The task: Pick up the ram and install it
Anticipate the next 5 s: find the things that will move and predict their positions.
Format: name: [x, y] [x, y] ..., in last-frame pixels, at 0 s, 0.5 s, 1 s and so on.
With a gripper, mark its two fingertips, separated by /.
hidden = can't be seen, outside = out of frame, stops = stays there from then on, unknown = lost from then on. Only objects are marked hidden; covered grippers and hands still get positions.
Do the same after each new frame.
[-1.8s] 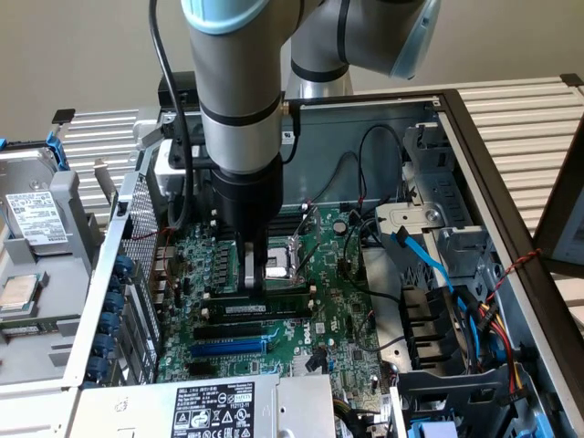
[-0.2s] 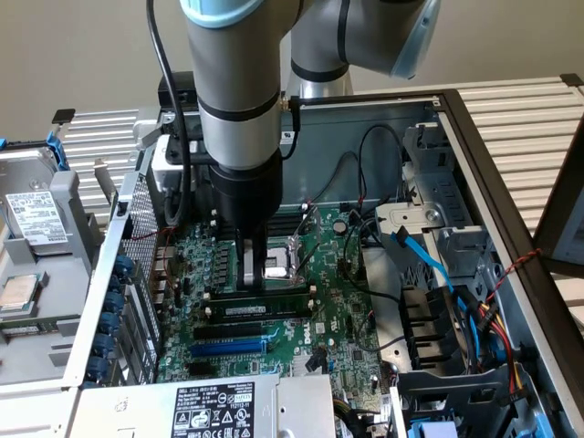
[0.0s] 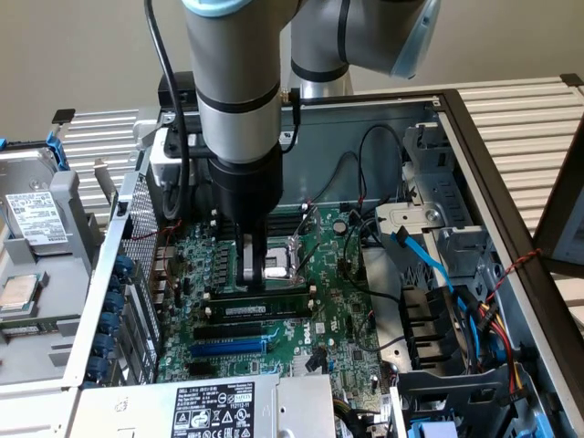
black two-finger gripper: [255, 293]/[255, 289] [257, 287]/[257, 283] [258, 284]/[258, 281] [258, 284]/[258, 280] [259, 283]/[260, 280] [260, 283]/[261, 280] [261, 283]/[263, 280] [262, 282]/[264, 279] [263, 282]/[266, 279] stops

